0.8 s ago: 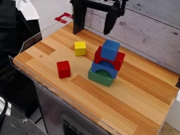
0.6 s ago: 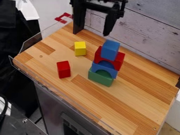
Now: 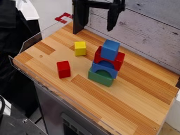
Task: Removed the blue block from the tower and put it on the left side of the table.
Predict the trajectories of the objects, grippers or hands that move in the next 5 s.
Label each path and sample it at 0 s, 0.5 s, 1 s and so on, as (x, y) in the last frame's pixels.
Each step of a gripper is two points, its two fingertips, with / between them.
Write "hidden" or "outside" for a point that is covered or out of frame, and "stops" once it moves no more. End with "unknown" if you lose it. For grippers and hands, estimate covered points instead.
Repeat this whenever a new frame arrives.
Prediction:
blue cube: (110, 50) (110, 50) (110, 50) (110, 50) (110, 47) (106, 38) (75, 17) (56, 34) (54, 49) (54, 48) (55, 48)
black robot gripper: (82, 26)/(109, 30) (84, 31)/(110, 36) (88, 39)/(114, 45) (92, 47)/(118, 54) (96, 48)/(118, 54) (95, 41)/(114, 45) (65, 22)/(83, 23) (48, 39)/(63, 38) (46, 53)/(61, 52) (46, 34)/(66, 34) (53, 22)/(78, 24)

